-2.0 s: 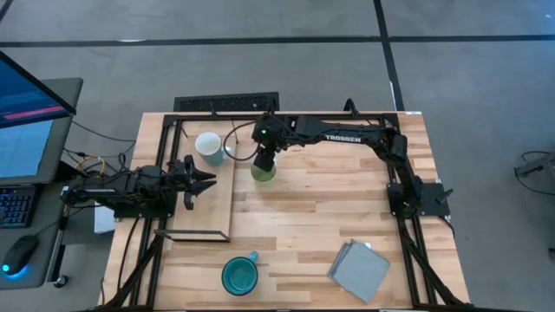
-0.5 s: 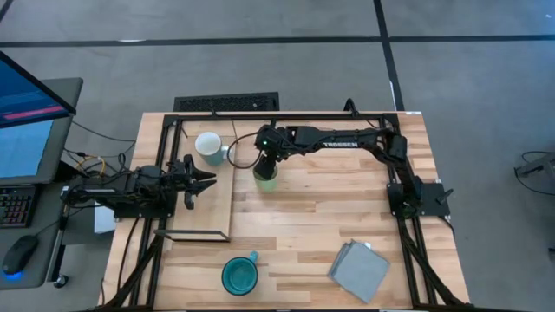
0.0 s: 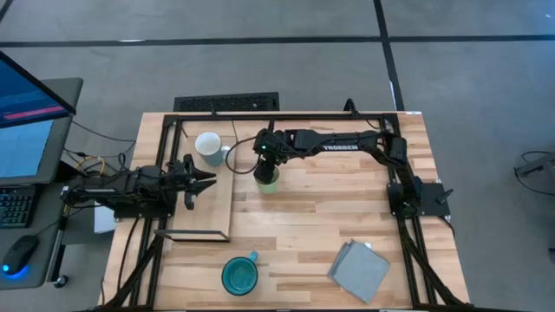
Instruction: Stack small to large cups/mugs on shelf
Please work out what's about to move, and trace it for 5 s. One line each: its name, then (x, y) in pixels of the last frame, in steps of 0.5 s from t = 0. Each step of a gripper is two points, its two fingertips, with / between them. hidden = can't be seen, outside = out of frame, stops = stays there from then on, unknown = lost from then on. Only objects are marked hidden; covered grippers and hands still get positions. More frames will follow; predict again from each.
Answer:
light green mug: (267, 179) (270, 180) (270, 180) (270, 180) (270, 180) (270, 180) (270, 180) (270, 180) hidden hidden (233, 176)
robot's left gripper: (216, 176)/(216, 182) (216, 177)/(216, 182) (216, 177)/(216, 182) (216, 177)/(216, 182) (216, 177)/(216, 182) (216, 177)/(216, 182) (216, 177)/(216, 182) (216, 177)/(216, 182) (216, 177)/(216, 182) (216, 180)/(216, 184) (211, 186)/(208, 191)
robot's right gripper: (259, 165)/(263, 158) (261, 170)/(265, 161) (269, 173)/(272, 164) (284, 175)/(285, 165) (280, 179)/(279, 169) (284, 185)/(278, 176) (281, 191)/(275, 183) (279, 189)/(278, 186) (279, 191)/(279, 190) (256, 184)/(256, 184) (237, 182)/(237, 181)

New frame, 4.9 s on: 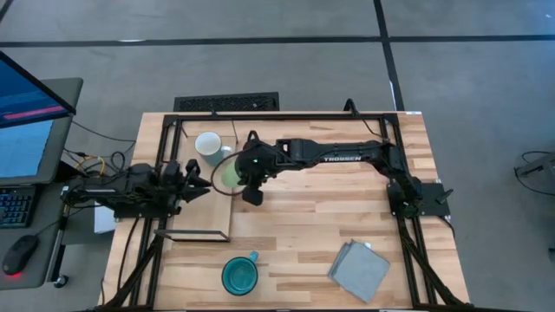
light green mug: (234, 174) (230, 184) hidden hidden hidden hidden (274, 177) stops
robot's right gripper: (239, 182)/(239, 182) (231, 190)/(232, 190) (234, 186)/(235, 186) (258, 178)/(258, 177) (270, 183)/(271, 183) (268, 190)/(269, 188) (268, 190)/(269, 187) (267, 192)/(270, 186) (264, 190)/(268, 180) (274, 178)/(276, 168) (285, 172)/(283, 161)

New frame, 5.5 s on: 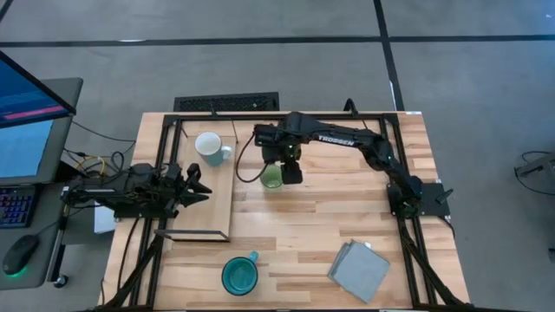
robot's right gripper: (289, 171)/(288, 162) (298, 183)/(297, 176) (295, 177)/(295, 171) (290, 177)/(290, 170) (286, 182)/(285, 175) (280, 182)/(279, 176) stops

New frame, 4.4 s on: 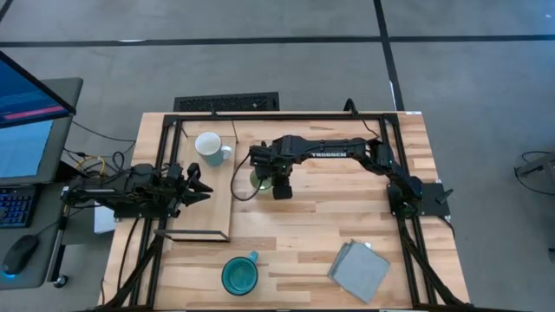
robot's left gripper: (213, 191)/(210, 196) (213, 191)/(210, 196) (213, 191)/(210, 196) (213, 189)/(211, 194) (213, 189)/(211, 194) (213, 187)/(212, 192) (214, 185)/(212, 190) (214, 185)/(212, 190) (214, 182)/(213, 187) (213, 179)/(212, 184) (200, 184)/(197, 189)
robot's right gripper: (277, 183)/(277, 176) (277, 182)/(277, 176) (277, 188)/(276, 181) (279, 189)/(279, 182) (278, 189)/(278, 182) (281, 193)/(282, 187) (279, 190)/(280, 184) (276, 187)/(277, 182) (276, 184)/(277, 181) (277, 183)/(277, 180) (269, 180)/(269, 177)

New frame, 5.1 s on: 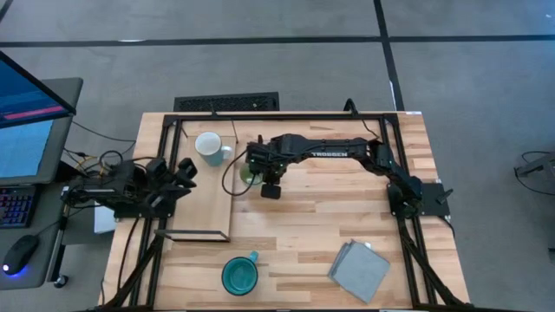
light green mug: (253, 174) (243, 174) (235, 177) (232, 175) (229, 172) (224, 172) (220, 173) (217, 174) (217, 175) (220, 174) (227, 174)
robot's right gripper: (267, 180)/(268, 177) (256, 180)/(257, 177) (246, 188)/(247, 185) (243, 184)/(244, 181) (239, 181)/(240, 177) (234, 185)/(235, 182) (229, 184)/(229, 182) (225, 182)/(226, 179) (226, 186)/(227, 183) (229, 183)/(230, 180) (240, 184)/(240, 182)

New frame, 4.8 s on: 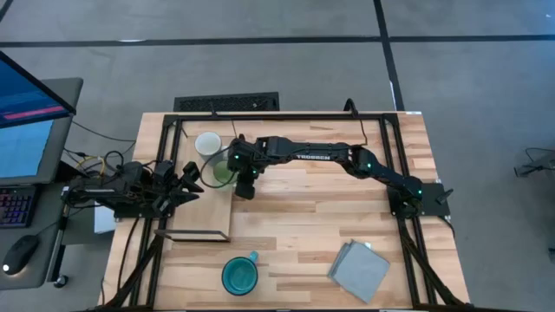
light green mug: (225, 173) (229, 175) (229, 176) (226, 177) (224, 177) (222, 177) (222, 178) (221, 178) (218, 178) stops

